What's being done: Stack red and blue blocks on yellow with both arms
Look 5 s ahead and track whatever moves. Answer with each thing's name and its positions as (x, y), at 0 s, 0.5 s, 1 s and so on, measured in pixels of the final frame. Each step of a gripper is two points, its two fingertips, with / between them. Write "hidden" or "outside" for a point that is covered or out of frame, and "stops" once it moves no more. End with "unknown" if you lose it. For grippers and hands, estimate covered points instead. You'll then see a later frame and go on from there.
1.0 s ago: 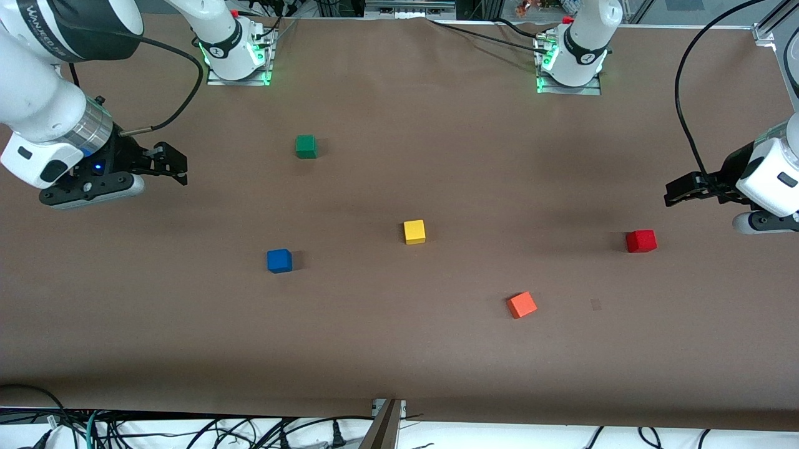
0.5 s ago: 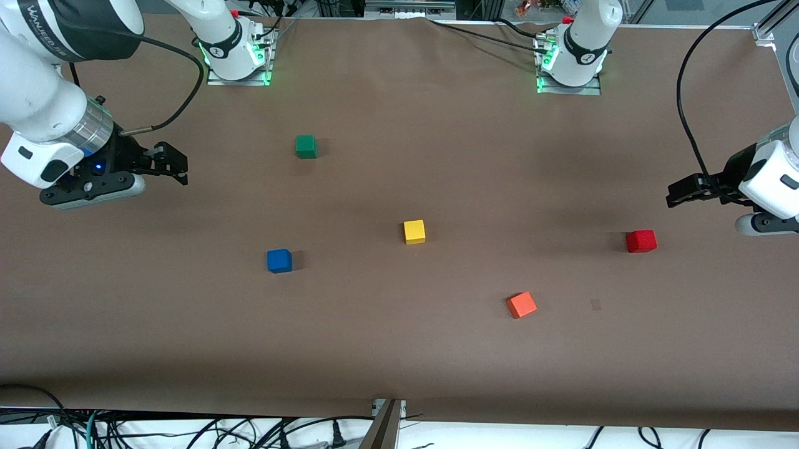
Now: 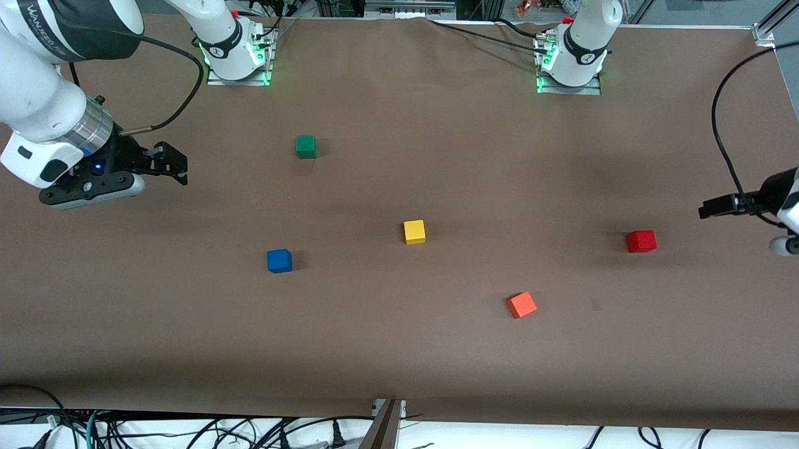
red block: (642, 241) (642, 241) (641, 241) (640, 241) (637, 244) (601, 251) (510, 250) hidden hidden (418, 229) hidden
robot's left gripper: (703, 214)/(749, 210) (674, 252)/(714, 251) (650, 257)/(685, 256) (634, 248)/(667, 247) (635, 244)/(654, 244) (603, 256)/(624, 257) (487, 248)/(508, 247) (427, 238)/(448, 235) (408, 232)/(428, 230) (406, 231)/(425, 229) (406, 237)/(436, 233)
robot's right gripper: (135, 192)/(183, 182) (135, 192)/(183, 182) (137, 192)/(185, 182) (138, 193)/(186, 182) (142, 201)/(189, 190) (168, 226)/(211, 216) (195, 242)/(235, 231) (239, 271)/(274, 260) (260, 273)/(292, 265) (269, 270)/(288, 266) (274, 263)/(293, 259)

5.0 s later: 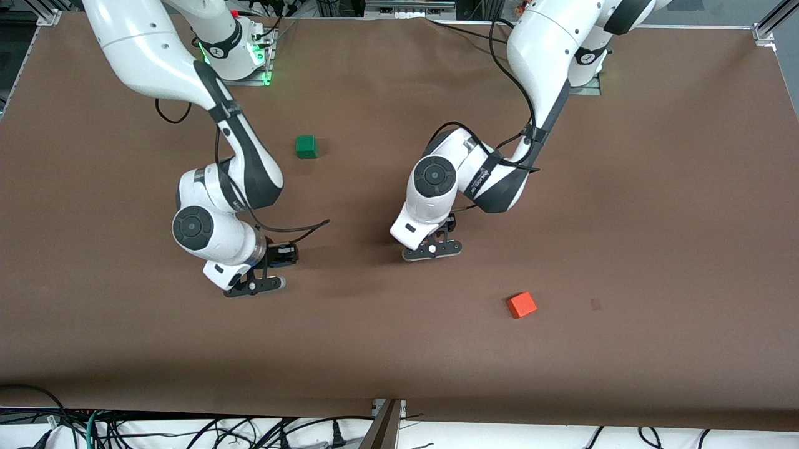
blue block: (281, 256) hidden hidden hidden hidden hidden hidden hidden (418, 218) stops
robot's left gripper: (406, 237)/(435, 233) (427, 251)/(464, 243) (528, 276)/(572, 271) (617, 255)/(666, 255) (648, 248)/(698, 248) (647, 246)/(697, 246) (666, 225)/(717, 223) (671, 203)/(719, 201) (663, 204)/(711, 202) (668, 207)/(716, 205) (673, 208)/(723, 206)
robot's right gripper: (273, 264)/(292, 260) (311, 244)/(331, 243) (357, 218)/(378, 220) (394, 209)/(415, 212) (407, 220)/(427, 222) (407, 227)/(427, 228) (402, 227)/(431, 229) (390, 230)/(426, 233) (332, 213)/(374, 215) (222, 157)/(270, 155) (146, 142)/(191, 136)

